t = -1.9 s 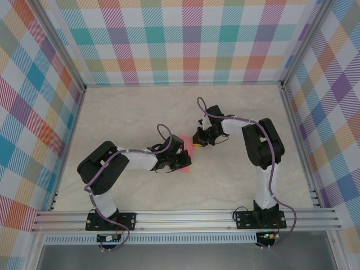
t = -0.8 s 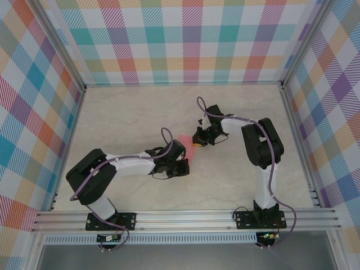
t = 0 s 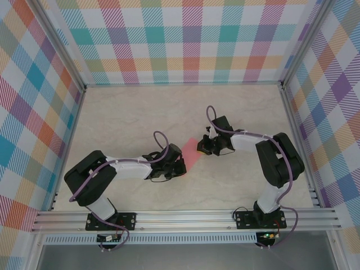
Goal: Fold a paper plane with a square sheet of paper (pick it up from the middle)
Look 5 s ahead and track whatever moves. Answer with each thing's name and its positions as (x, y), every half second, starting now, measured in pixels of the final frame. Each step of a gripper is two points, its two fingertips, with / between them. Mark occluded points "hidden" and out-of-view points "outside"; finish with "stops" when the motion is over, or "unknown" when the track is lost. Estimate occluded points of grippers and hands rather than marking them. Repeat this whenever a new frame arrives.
robot's left gripper: (185, 170)/(185, 170) (184, 171)/(184, 171) (186, 170)/(186, 170) (185, 171)/(185, 171) (185, 171)/(185, 171) (185, 172)/(185, 172) (181, 161)/(188, 160) (154, 161)/(167, 156) (155, 169)/(169, 162) (161, 170)/(174, 163) (164, 171)/(176, 164)
robot's right gripper: (197, 150)/(197, 150) (190, 162)/(190, 162) (190, 163)/(190, 163) (191, 162)/(191, 162) (200, 151)/(200, 152) (206, 144)/(206, 144) (203, 142)/(207, 144) (194, 146)/(199, 148) (185, 143)/(190, 145) stops

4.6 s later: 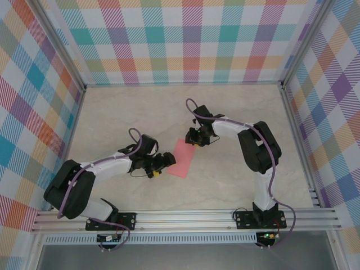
robot's left gripper: (161, 172)/(174, 164) (165, 171)/(176, 163) (165, 171)/(176, 164) (169, 170)/(178, 165) (174, 165)/(181, 160) (179, 162)/(186, 157) (180, 160)/(183, 157) (179, 160)/(182, 158) (179, 160)/(182, 158) (179, 160)/(182, 158) (184, 161)/(186, 159)
robot's right gripper: (187, 143)/(192, 145) (188, 143)/(192, 145) (188, 143)/(192, 145) (188, 144)/(192, 145) (188, 144)/(192, 145) (188, 143)/(192, 145) (187, 148)/(192, 150) (185, 159)/(190, 161) (184, 161)/(187, 162) (184, 160)/(185, 161) (188, 162)/(188, 162)

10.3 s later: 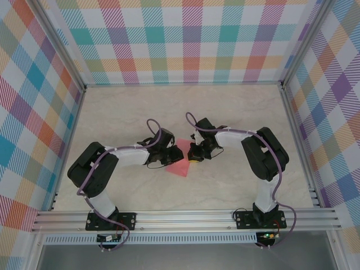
robot's left gripper: (180, 159)/(183, 158) (175, 159)/(178, 158) (174, 157)/(176, 157) (172, 155)/(175, 154) (176, 154)/(178, 153) (177, 159)/(179, 158) stops
robot's right gripper: (190, 161)/(190, 161) (190, 161)/(190, 161) (190, 161)/(190, 161) (190, 161)/(190, 161) (190, 161)/(190, 161) (189, 161)/(189, 161) (189, 159)/(189, 159) (184, 167)/(184, 167) (183, 171)/(183, 171) stops

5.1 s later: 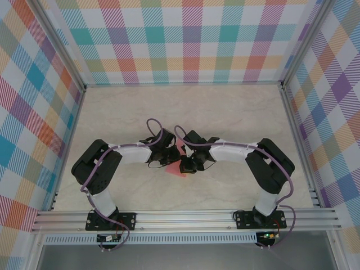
robot's left gripper: (177, 159)/(179, 159) (177, 159)/(179, 159) (177, 159)/(179, 159) (177, 159)/(179, 159) (177, 159)/(179, 158) (178, 159)/(179, 158) (179, 163)/(180, 163) (180, 164)/(180, 164) (178, 161)/(178, 161) (170, 153)/(170, 153) (172, 152)/(173, 151)

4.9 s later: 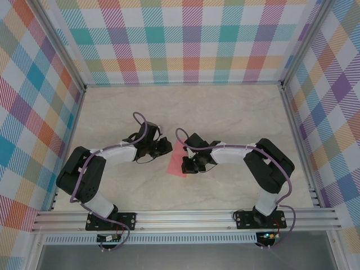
robot's left gripper: (171, 149)/(172, 149) (176, 156)/(177, 155) (176, 156)/(177, 155) (176, 156)/(177, 155) (175, 155)/(176, 155) (176, 156)/(176, 155) (171, 151)/(177, 148) (165, 160)/(173, 155) (171, 160)/(178, 155) (177, 161)/(181, 157) (179, 158)/(180, 157)
robot's right gripper: (184, 173)/(184, 173) (184, 172)/(184, 172) (179, 165)/(179, 165) (178, 165)/(178, 165) (183, 173)/(183, 173) (188, 178)/(188, 178) (189, 156)/(195, 156) (186, 158)/(191, 159) (188, 157)/(188, 157) (189, 157)/(189, 157) (189, 156)/(191, 157)

